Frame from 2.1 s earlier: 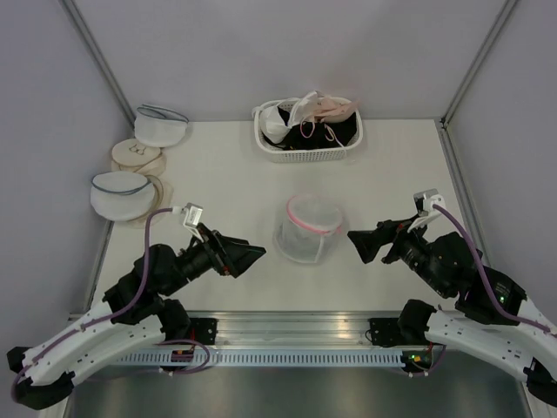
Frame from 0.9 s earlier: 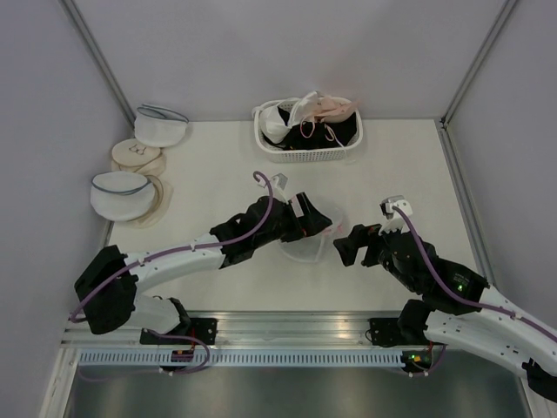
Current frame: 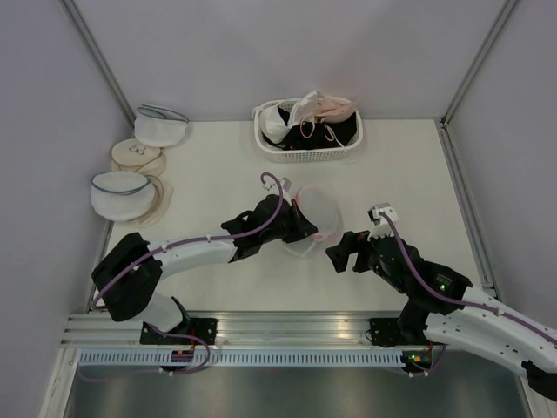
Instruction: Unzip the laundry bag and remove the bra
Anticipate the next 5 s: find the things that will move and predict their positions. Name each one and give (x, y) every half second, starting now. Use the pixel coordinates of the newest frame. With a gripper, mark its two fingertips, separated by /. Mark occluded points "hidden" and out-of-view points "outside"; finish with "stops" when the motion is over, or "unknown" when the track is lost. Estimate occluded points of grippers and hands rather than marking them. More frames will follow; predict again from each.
white mesh laundry bag with pink zipper: (312, 221) (309, 228) (307, 238) (302, 237) (304, 230) (313, 233) (315, 234) (313, 237) (307, 237) (303, 231) (299, 234)
robot's left gripper: (316, 229)/(316, 229) (313, 231)/(313, 231) (313, 239)/(313, 239) (302, 238)/(302, 238) (291, 236)/(291, 236) (278, 215)/(294, 212) (283, 252)/(301, 247) (300, 247)/(302, 246) (292, 240)/(292, 240) (289, 246)/(289, 246) (274, 228)/(297, 230)
robot's right gripper: (327, 250)/(353, 244) (314, 255)/(331, 250) (315, 252)/(318, 251) (325, 252)/(325, 252) (340, 250)/(340, 250) (332, 254)/(332, 254) (301, 266)/(301, 266) (298, 269)/(298, 269) (318, 268)/(318, 268) (338, 244)/(338, 244) (330, 253)/(330, 253)

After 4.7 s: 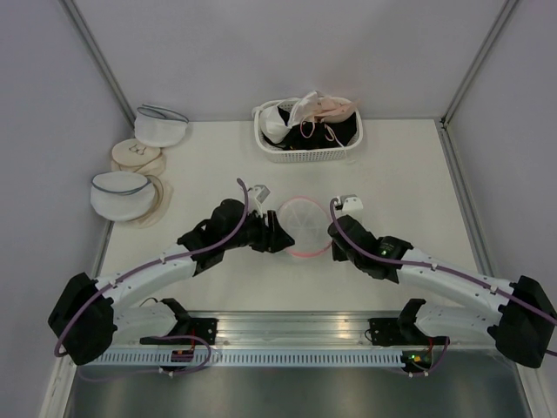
white mesh laundry bag with pink zipper: (304, 227) (294, 240) (287, 246) (304, 246) (301, 243) (285, 240) (289, 243) (290, 242) (297, 234) (307, 224) (309, 225)
robot's left gripper: (281, 238)/(293, 241) (268, 242)/(288, 240) (243, 250)/(254, 250) (255, 277)/(272, 270) (272, 274)/(288, 269) (278, 276)/(296, 268) (270, 262)/(289, 252) (284, 253)/(284, 253) (284, 249)/(284, 249) (280, 217)/(303, 215) (272, 237)/(292, 231)
robot's right gripper: (335, 244)/(335, 244) (318, 265)/(318, 265) (310, 268)/(310, 268) (343, 244)/(343, 244) (322, 271)/(322, 271) (293, 270)/(293, 270) (286, 284)/(286, 284) (289, 279)/(289, 279) (328, 255)/(328, 255) (331, 245)/(331, 245) (303, 259)/(303, 259)

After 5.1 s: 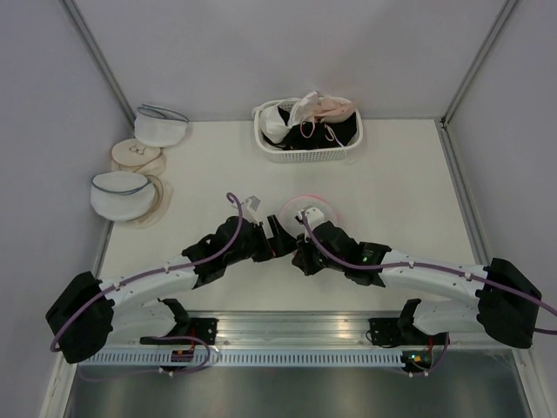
white mesh laundry bag with pink zipper: (309, 226) (305, 232) (300, 231) (302, 221) (305, 214) (305, 214) (305, 214) (304, 213) (304, 213) (305, 213) (309, 215)
robot's left gripper: (279, 249)/(300, 244) (295, 247)/(295, 247) (288, 241)/(288, 241) (296, 230)/(296, 230) (302, 225)/(302, 225) (287, 234)/(300, 236) (259, 222)/(281, 222) (269, 233)/(288, 228) (284, 231)/(288, 229) (290, 227)/(290, 227) (289, 228)/(289, 228)
robot's right gripper: (293, 261)/(293, 261) (291, 266)/(291, 266) (311, 269)/(311, 269) (332, 237)/(332, 237) (334, 222)/(334, 222) (348, 218)/(358, 218) (349, 219)/(377, 222) (318, 207)/(346, 204) (296, 193)/(321, 189) (286, 190)/(310, 185) (289, 200)/(315, 196)

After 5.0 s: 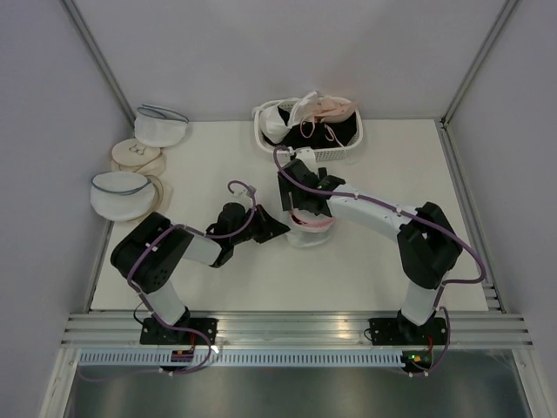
white mesh laundry bag with pink zipper: (309, 215) (320, 220) (321, 223) (322, 225) (322, 225) (329, 228) (333, 234) (333, 233) (332, 237) stops
pale mint green bra: hidden (298, 217) (301, 219) (304, 221) (305, 220) (314, 219) (339, 185) (325, 140) (312, 90) (311, 109) (312, 110)
black bra: hidden (305, 222) (306, 224) (309, 226) (310, 227) (315, 230) (315, 232) stops
robot's left gripper: (289, 228)/(289, 228) (283, 234)/(283, 234) (285, 236)/(285, 236) (288, 238)/(288, 238) (287, 238)/(287, 238) (292, 232)/(292, 232) (290, 240)/(290, 240) (289, 243)/(289, 243) stops
robot's right gripper: (292, 200)/(319, 196) (367, 193)/(398, 198) (310, 209)/(336, 204) (292, 218)/(314, 210) (299, 215)/(299, 215) (314, 209)/(314, 209) (348, 177)/(348, 177) (336, 132)/(336, 132) (321, 65)/(321, 65) (307, 104)/(331, 107) (334, 63)/(366, 69)

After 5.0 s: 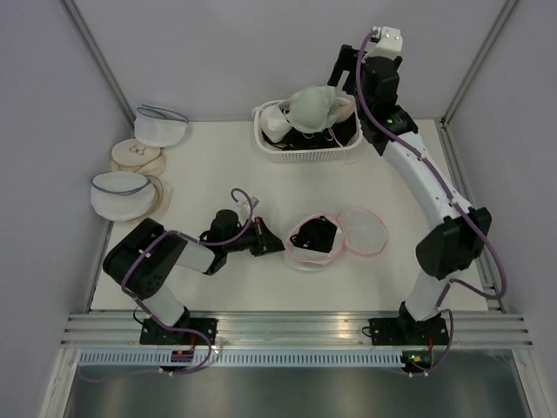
white mesh laundry bag with pink zipper: (333, 239) (333, 239) (333, 240) (333, 242) (333, 245) (332, 257) (338, 262) stops
black bra: (315, 235) (315, 235) (315, 237) (315, 238) (316, 238) (309, 219) (295, 180) (267, 114) (255, 50) (297, 49) (321, 42)
robot's left gripper: (288, 246)/(288, 246) (288, 243)/(288, 243) (289, 245)/(289, 245) (289, 246)/(289, 246) (289, 246)/(289, 246) (289, 248)/(289, 248) (290, 249)/(290, 249) (289, 251)/(289, 251) (289, 256)/(289, 256) (289, 262)/(289, 262) (291, 261)/(291, 261)
robot's right gripper: (338, 65)/(370, 71) (314, 207)/(341, 203) (307, 242)/(330, 238) (313, 248)/(328, 246) (317, 243)/(317, 243) (322, 243)/(322, 243) (320, 193)/(320, 193) (281, 102)/(281, 102) (274, 41)/(274, 41) (313, 42)/(313, 42) (333, 38)/(333, 38)

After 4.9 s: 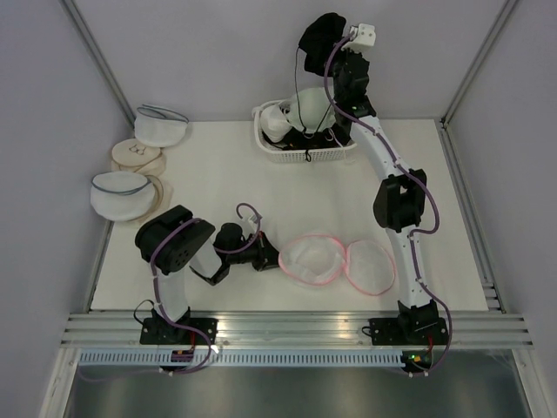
white mesh laundry bag with pink zipper: (336, 264) (338, 264) (338, 263) (338, 263) (338, 262) (336, 261) (335, 261) (339, 264) (343, 263) (339, 258) (323, 245)
pale mint green bra: (312, 110) (312, 110) (313, 111) (313, 113) (313, 116) (312, 123) stops
black bra: (322, 46) (316, 29) (314, 27) (312, 50) (311, 73) (311, 99) (311, 114) (307, 104) stops
robot's left gripper: (290, 262)/(290, 262) (291, 260)/(291, 260) (292, 260)/(292, 260) (292, 260)/(292, 260) (292, 261)/(292, 261) (292, 261)/(292, 261) (290, 265)/(290, 265) (291, 261)/(291, 261) (293, 254)/(293, 254) (289, 247)/(289, 247) (275, 243)/(275, 243)
robot's right gripper: (335, 40)/(335, 40) (330, 25)/(330, 25) (333, 1)/(333, 1) (330, 31)/(330, 31) (323, 64)/(323, 64) (325, 105)/(325, 105) (325, 128)/(326, 128) (319, 102)/(344, 106) (357, 133)/(386, 142) (367, 223)/(394, 236) (366, 249)/(384, 261)

